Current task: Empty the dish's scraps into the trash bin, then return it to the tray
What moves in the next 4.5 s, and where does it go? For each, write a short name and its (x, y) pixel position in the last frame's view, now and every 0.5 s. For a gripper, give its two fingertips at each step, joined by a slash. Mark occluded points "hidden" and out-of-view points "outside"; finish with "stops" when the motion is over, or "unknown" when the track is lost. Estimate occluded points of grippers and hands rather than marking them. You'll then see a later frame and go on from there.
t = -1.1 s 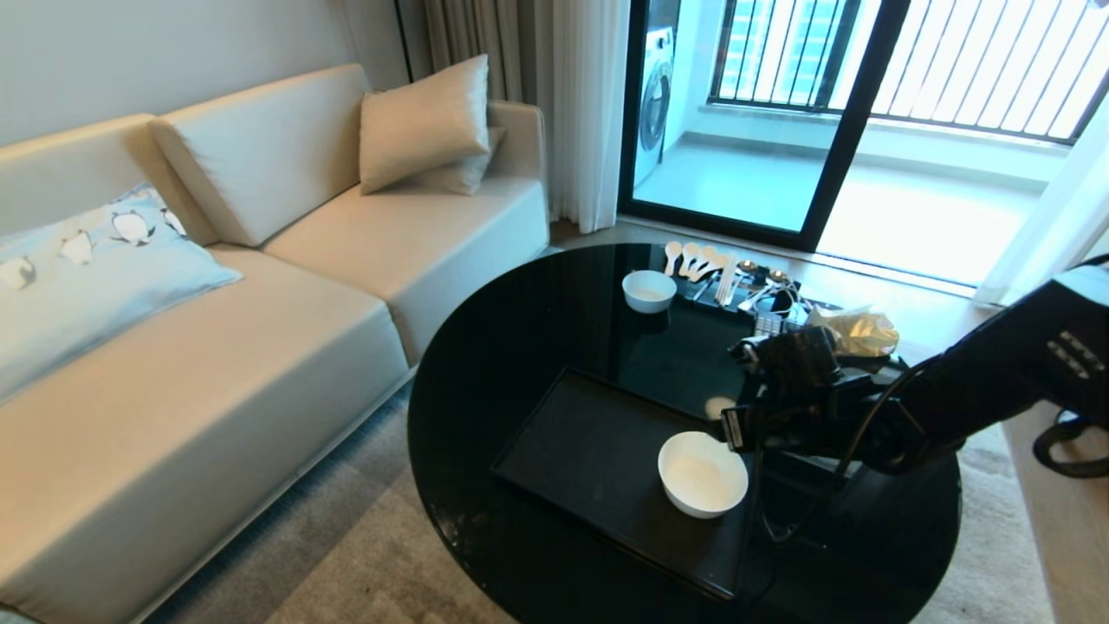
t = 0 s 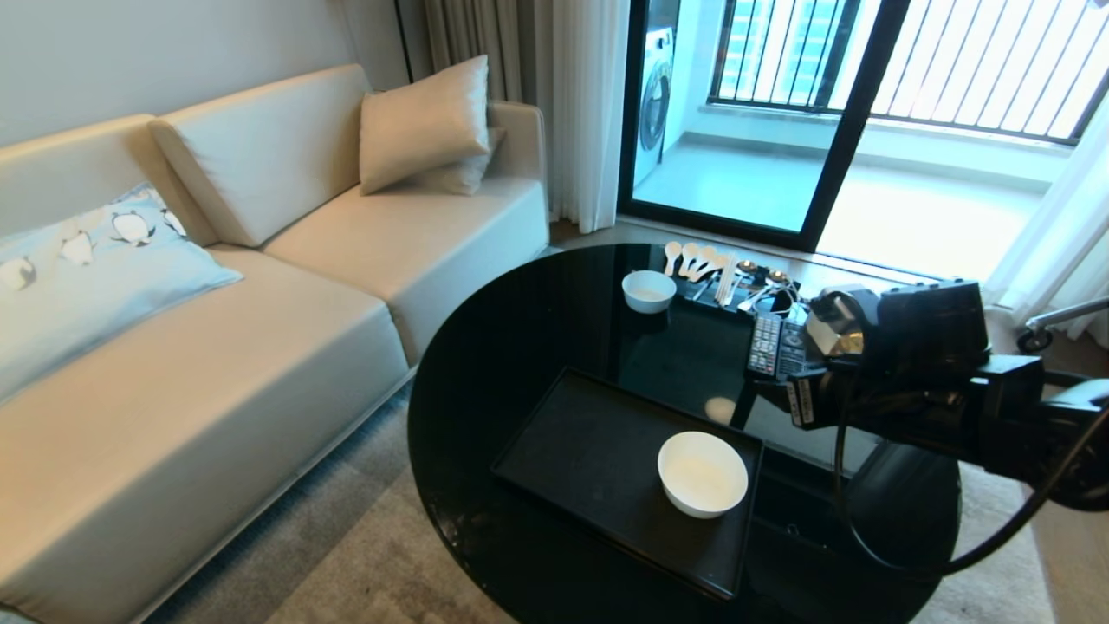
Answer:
robot's right gripper: (758, 387)/(815, 376) (826, 363)/(827, 363) (1005, 413)/(1008, 413) (1075, 491)/(1078, 491) (1083, 548)/(1086, 548) outside outside outside stops

